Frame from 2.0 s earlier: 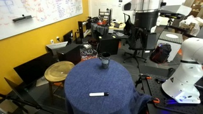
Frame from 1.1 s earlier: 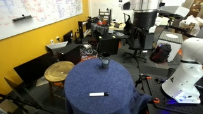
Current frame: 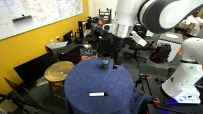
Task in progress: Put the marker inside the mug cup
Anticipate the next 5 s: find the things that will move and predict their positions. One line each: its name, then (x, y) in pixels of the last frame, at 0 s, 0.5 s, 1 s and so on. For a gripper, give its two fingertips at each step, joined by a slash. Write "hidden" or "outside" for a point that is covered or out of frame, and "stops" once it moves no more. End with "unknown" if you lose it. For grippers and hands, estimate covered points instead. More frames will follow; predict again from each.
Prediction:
gripper: (111, 58)/(114, 68) (110, 68)/(111, 78) (107, 73)/(108, 83) (107, 73)/(108, 84) (103, 77)/(104, 88) (104, 82)/(103, 93) (101, 83)/(99, 93) (99, 85)/(97, 95) (98, 86)/(98, 96) (97, 86)/(97, 96) (96, 87)/(96, 97)

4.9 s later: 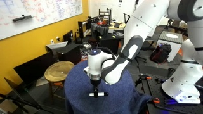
white marker with black cap: (99, 94) (99, 94) (99, 93) (98, 92) (97, 91) (98, 83) (100, 73) (101, 64) (102, 55) (103, 50) (103, 46)
gripper: (96, 87)/(96, 97) (95, 89)/(95, 97) (94, 92)/(94, 94) (93, 92)/(93, 94) (92, 91)/(92, 93) (92, 83)/(92, 85) (96, 70)/(96, 72) (98, 60)/(97, 62) (98, 52)/(98, 54) (99, 47)/(98, 48) (100, 43)/(99, 44)

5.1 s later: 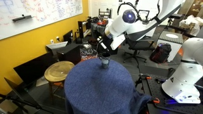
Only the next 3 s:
gripper: (100, 42)/(99, 43) (101, 40)/(100, 41) (103, 41)/(101, 42) (104, 42)/(102, 43) (103, 43)/(102, 44) (104, 44)/(102, 45) (106, 44)/(102, 46)

